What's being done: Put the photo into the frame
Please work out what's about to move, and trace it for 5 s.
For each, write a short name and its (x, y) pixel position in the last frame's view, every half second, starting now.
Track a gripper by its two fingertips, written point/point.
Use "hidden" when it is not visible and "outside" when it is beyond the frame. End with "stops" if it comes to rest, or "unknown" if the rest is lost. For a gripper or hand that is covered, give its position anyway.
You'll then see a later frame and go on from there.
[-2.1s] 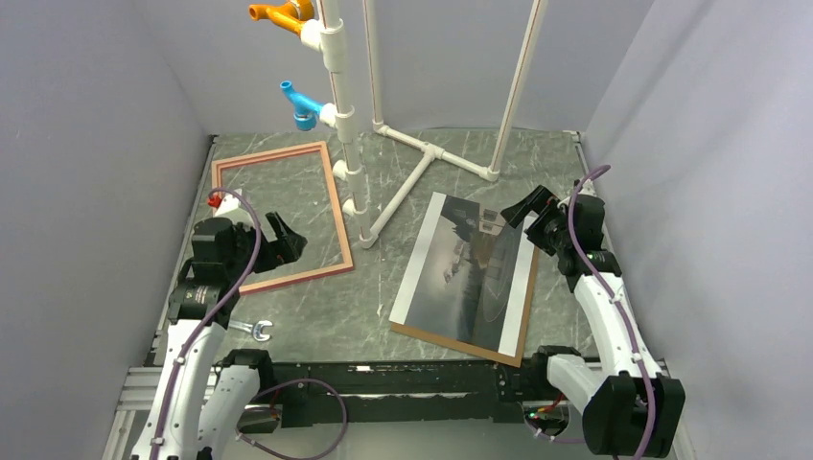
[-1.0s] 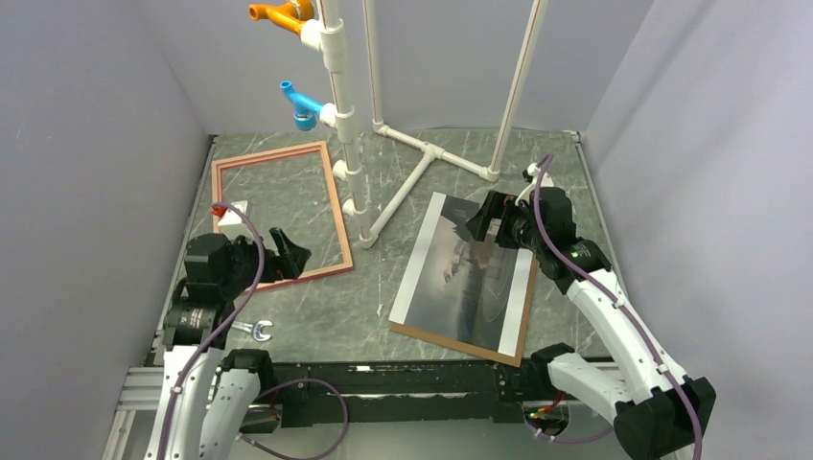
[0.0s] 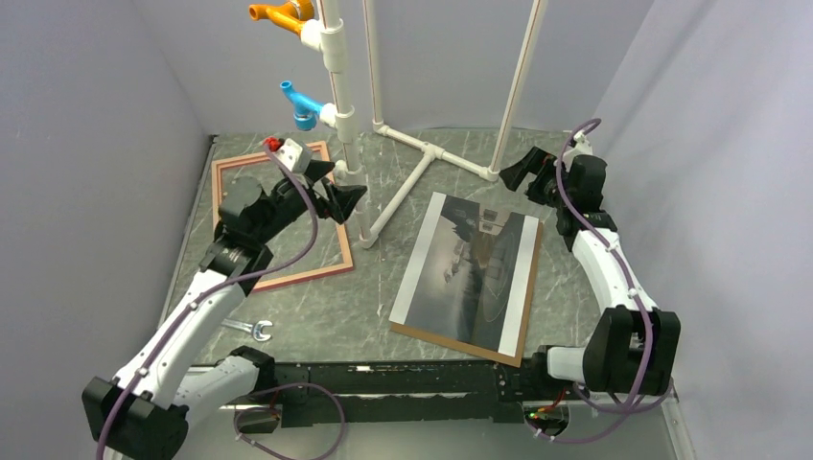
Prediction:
wooden picture frame: (277, 213) (277, 213) (277, 213) (277, 213) (277, 213) (277, 213) (277, 213) (277, 213) (277, 213) (264, 215) (258, 215)
white PVC pipe stand: (409, 127) (409, 127) (409, 127) (409, 127) (409, 127) (409, 127) (409, 127) (408, 127) (405, 126) (384, 125) (376, 125)
robot's left gripper: (335, 164)/(365, 186) (332, 164)/(365, 185) (295, 220)/(331, 234) (276, 259)/(314, 268) (278, 262)/(316, 271) (274, 262)/(313, 270) (272, 262)/(311, 270) (270, 262)/(309, 269) stops
robot's right gripper: (502, 172)/(529, 183) (499, 149)/(527, 155) (426, 168)/(454, 150) (356, 215)/(375, 187) (348, 197)/(372, 174) (347, 240)/(370, 215) (333, 244)/(349, 225) (329, 225)/(347, 210) (322, 224)/(339, 207) (299, 224)/(313, 204) (282, 229)/(303, 200)

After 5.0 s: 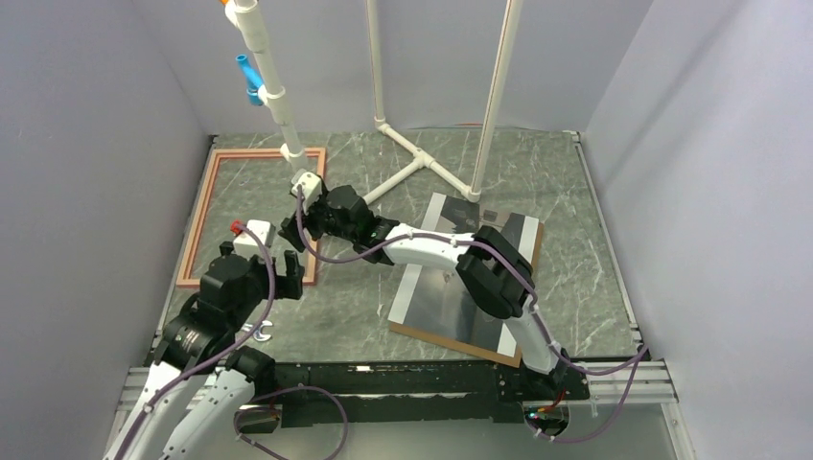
robot's left gripper: (263, 261)/(303, 267) (249, 260)/(290, 265) (243, 261)/(285, 263) (235, 263)/(277, 263) (224, 267)/(267, 263) (224, 267)/(267, 263) (227, 266)/(270, 263) (229, 266)/(272, 263) (237, 264)/(279, 263) (297, 237)/(320, 244) (322, 177)/(346, 183)
robot's right gripper: (282, 229)/(303, 200) (273, 228)/(295, 199) (298, 225)/(324, 200) (275, 223)/(291, 203) (260, 206)/(261, 205) (269, 195)/(269, 195) (284, 183)/(285, 183) (298, 197)/(298, 196) (342, 189)/(342, 188) (421, 139)/(421, 139) (453, 137)/(453, 137)

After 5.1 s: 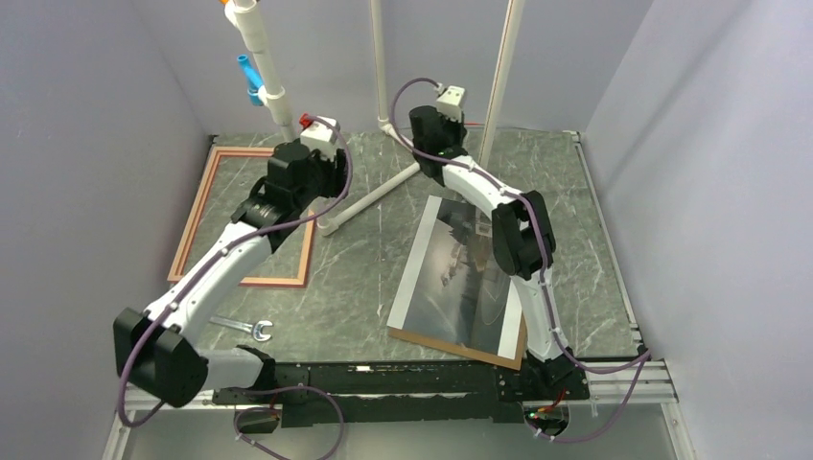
glossy photo with white borders: (466, 274) (465, 280) (464, 295) (465, 297) (465, 297) (465, 297) (466, 297) (470, 295) (475, 293) stops
brown backing board: (470, 281) (467, 287) (467, 303) (467, 305) (467, 305) (467, 305) (469, 304) (472, 303) (476, 301) stops
white PVC pipe stand: (377, 126) (380, 127) (431, 133) (484, 135) (490, 136) (490, 136) (498, 135) (521, 131) (543, 128) (550, 127) (550, 127)
robot's left gripper: (325, 166)/(349, 172) (329, 159)/(352, 165) (351, 166)/(378, 177) (363, 174)/(393, 194) (315, 196)/(352, 211) (261, 223)/(301, 228) (251, 224)/(291, 226) (252, 224)/(292, 226) (253, 224)/(293, 226) (266, 232)/(304, 233) (296, 264)/(324, 260)
robot's right gripper: (467, 131)/(467, 131) (503, 146)/(503, 146) (538, 165)/(538, 165) (598, 188)/(598, 188) (503, 160)/(503, 160) (383, 220)/(384, 220) (351, 187)/(351, 187) (401, 181)/(402, 181) (440, 171)/(440, 171) (434, 174)/(439, 174) (434, 216)/(447, 216)

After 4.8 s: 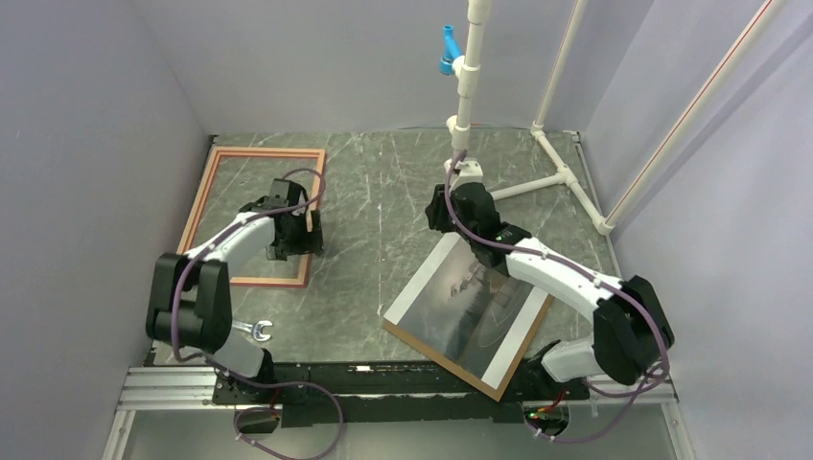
wooden picture frame: (253, 213) (267, 213) (296, 217) (324, 221) stops
robot's left gripper: (288, 258)/(320, 253) (322, 256)/(338, 256) (358, 263)/(366, 263) (375, 274)/(392, 276) (387, 257)/(420, 260) (409, 254)/(436, 259) (402, 252)/(431, 260) (397, 237)/(427, 248) (393, 225)/(424, 236) (401, 222)/(431, 229) (410, 236)/(438, 241)
robot's right gripper: (427, 208)/(440, 207) (446, 227)/(462, 227) (451, 258)/(471, 259) (452, 279)/(473, 282) (456, 285)/(480, 290) (463, 287)/(494, 296) (486, 270)/(510, 287) (498, 265)/(522, 283) (525, 267)/(550, 292) (534, 270)/(558, 298) (529, 279)/(552, 306)

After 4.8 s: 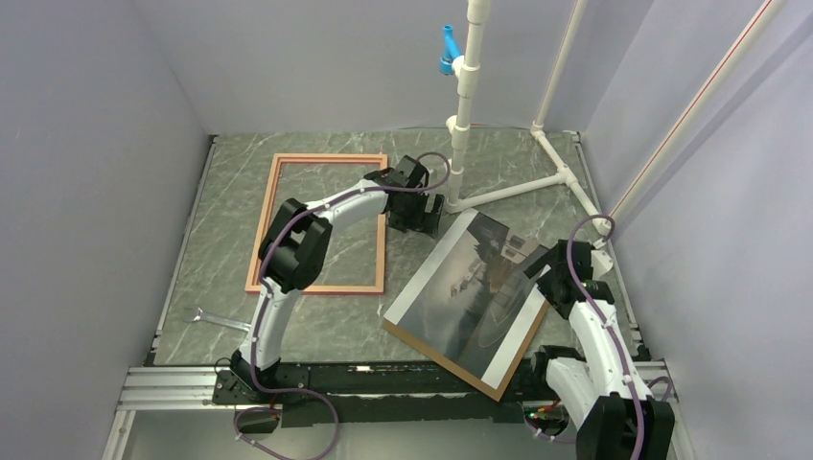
glossy photo with white borders: (479, 292) (479, 292) (479, 292) (471, 300) (462, 308) (455, 315) (453, 311) stops
brown backing board: (480, 300) (480, 300) (480, 300) (473, 309) (465, 318) (459, 325) (458, 321) stops
robot's left gripper: (407, 232)/(436, 238) (422, 250)/(450, 252) (423, 267)/(449, 268) (417, 278)/(437, 279) (396, 316)/(417, 319) (389, 318)/(417, 320) (389, 312)/(420, 316) (380, 312)/(413, 316) (384, 314)/(416, 319) (385, 316)/(416, 320) (391, 312)/(421, 315)
robot's right gripper: (533, 274)/(556, 301) (523, 285)/(545, 312) (520, 287)/(544, 311) (518, 289)/(543, 311) (505, 292)/(529, 313) (497, 295)/(522, 314) (497, 278)/(523, 297) (497, 282)/(528, 302) (484, 288)/(515, 306) (483, 296)/(516, 313) (475, 289)/(504, 307)

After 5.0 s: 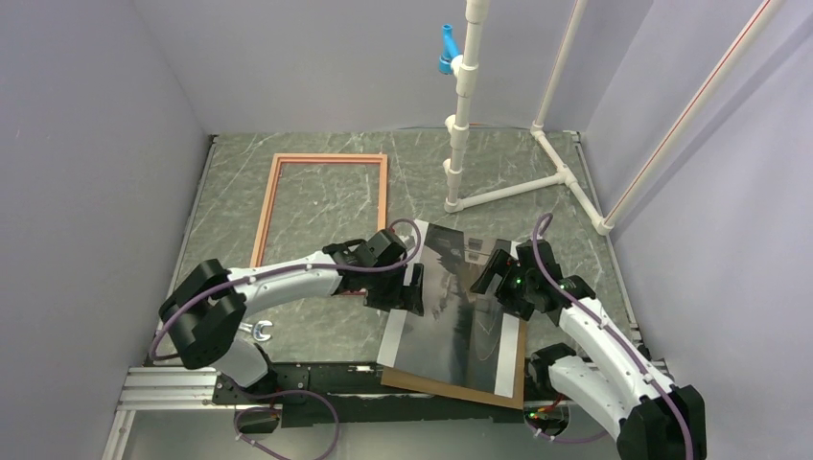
glossy photo with white borders: (456, 305) (459, 303) (460, 308) (460, 308) (460, 308) (457, 308) (456, 307) (444, 302) (411, 301) stops
robot's left gripper: (392, 310)/(422, 313) (396, 303)/(421, 306) (394, 308)/(401, 307) (383, 308)/(404, 305) (380, 312)/(406, 311) (384, 314)/(411, 314) (389, 312)/(415, 312) (384, 296)/(408, 296) (335, 307)/(369, 306) (316, 311)/(352, 310) (322, 314)/(353, 310)
robot's right gripper: (473, 288)/(502, 307) (474, 290)/(502, 310) (472, 292)/(500, 311) (480, 280)/(511, 298) (491, 289)/(524, 307) (487, 301)/(521, 318) (485, 303)/(518, 321) (473, 303)/(505, 320) (438, 299)/(468, 314) (439, 282)/(469, 296) (454, 277)/(480, 294)

